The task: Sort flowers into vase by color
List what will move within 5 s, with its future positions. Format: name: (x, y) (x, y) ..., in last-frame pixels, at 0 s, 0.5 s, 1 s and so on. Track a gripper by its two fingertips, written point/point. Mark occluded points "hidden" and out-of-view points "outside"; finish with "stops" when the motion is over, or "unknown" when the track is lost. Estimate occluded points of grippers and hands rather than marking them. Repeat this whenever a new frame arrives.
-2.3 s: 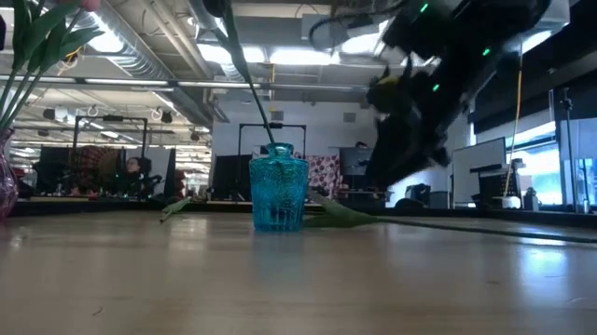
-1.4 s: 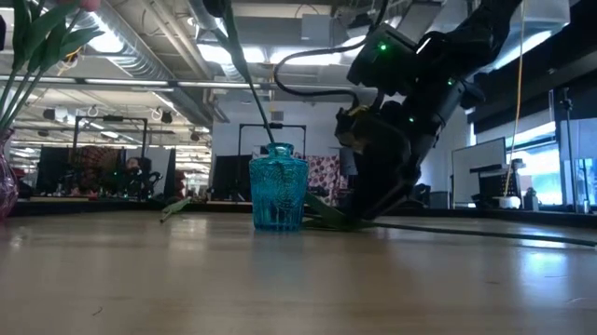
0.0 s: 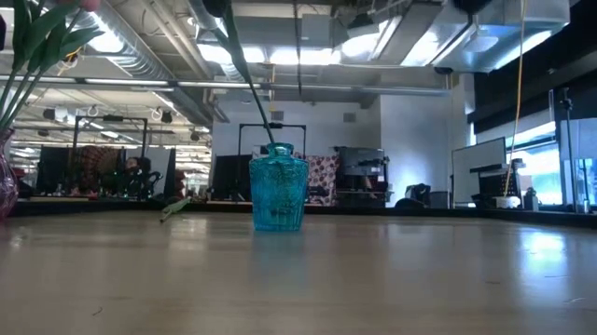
dark tulip with green stem: (298, 33) (274, 56) (265, 61) (254, 74) stops
robot's left gripper: outside outside outside outside (176, 6)/(181, 4) (202, 77)/(207, 76) (202, 140)/(207, 140) (170, 190)/(176, 190) (172, 196)/(181, 196) (172, 204)/(184, 204) (183, 213)/(190, 213)
robot's right gripper: outside outside (254, 28)/(255, 29) outside outside outside outside outside outside outside outside

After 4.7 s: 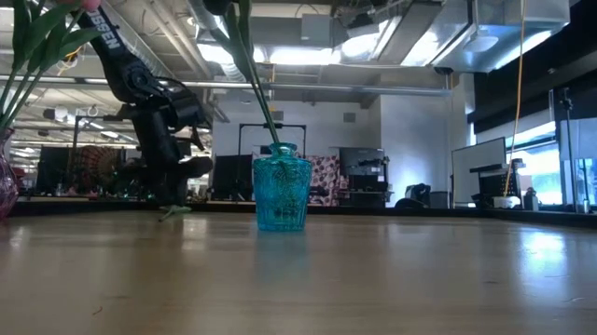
dark tulip with green stem: (174, 210) (173, 210) (194, 136) (186, 39) hidden hidden hidden hidden (294, 47) (288, 55) (283, 66)
robot's left gripper: (173, 205)/(184, 205) (187, 211)/(189, 211) (208, 144)/(209, 144) outside outside outside outside outside outside outside outside

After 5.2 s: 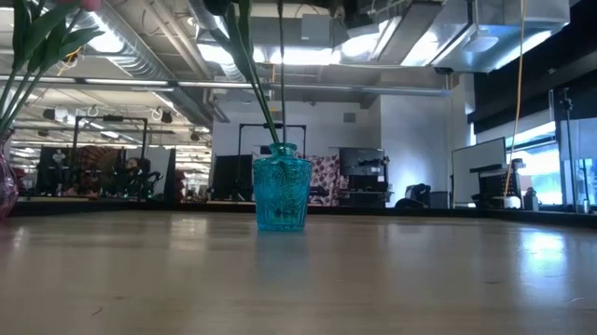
dark tulip with green stem: (283, 70) (291, 84) (298, 94) stops
robot's right gripper: outside (287, 36)/(289, 38) (288, 24)/(307, 40) outside/(331, 9) outside outside outside outside outside outside outside

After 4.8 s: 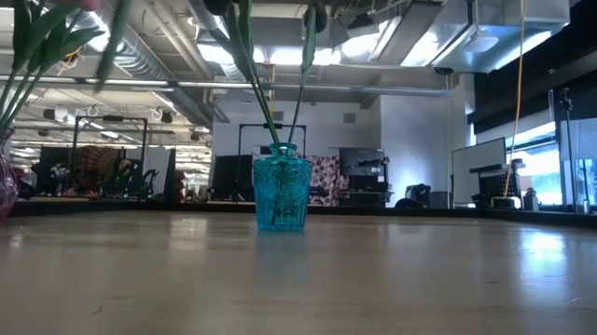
dark tulip with green stem: (114, 39) (184, 54) hidden hidden hidden (286, 56) (289, 58) (294, 61) stops

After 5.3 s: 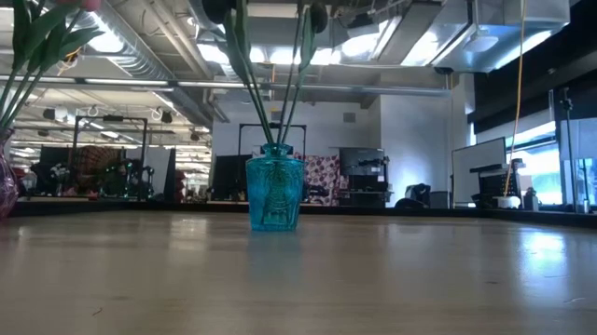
dark tulip with green stem: (294, 61) (297, 63) (300, 65) (303, 67) stops
pink glass vase: (6, 181) (6, 181) (6, 181) (6, 181) (6, 181) (6, 181) (6, 181) (6, 181) (8, 180) (17, 189) (25, 198)
bunch of pink tulips: (37, 58) (37, 57) (37, 57) (37, 57) (38, 57) (39, 59) (39, 60) (39, 60) (60, 72) (102, 139) (145, 206)
robot's left gripper: outside (143, 5)/outside outside outside (114, 26)/(120, 22) (104, 27)/(111, 20) (94, 58)/(103, 55) (99, 68)/(104, 65) (89, 95)/(90, 95) (85, 80)/(86, 80) (132, 84)/(133, 83)
robot's right gripper: outside outside/(294, 3) outside outside/(312, 6) outside/(319, 10) outside outside outside outside outside outside

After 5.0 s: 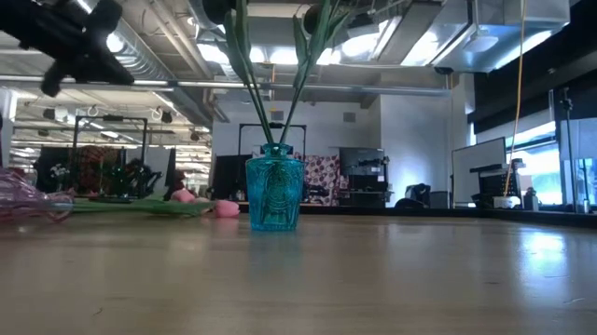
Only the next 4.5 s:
pink glass vase: (25, 198) (25, 198) (25, 198) (25, 198) (25, 198) (25, 198) (24, 198) (27, 198) (54, 198) (104, 198)
bunch of pink tulips: (145, 206) (145, 206) (145, 206) (145, 206) (145, 206) (145, 206) (145, 206) (149, 206) (166, 205) (189, 203)
robot's left gripper: (132, 84)/(133, 83) (127, 125)/(136, 116) (51, 125)/(65, 121) (9, 127)/(30, 125) (41, 164)/(68, 169) (22, 171)/(48, 179) (36, 198)/(63, 204) (47, 219)/(68, 222) (98, 215)/(111, 216) (135, 208)/(149, 207)
robot's right gripper: outside outside (472, 12)/(448, 34) outside/(477, 19) (517, 28)/(491, 45) (521, 28)/(494, 47) stops

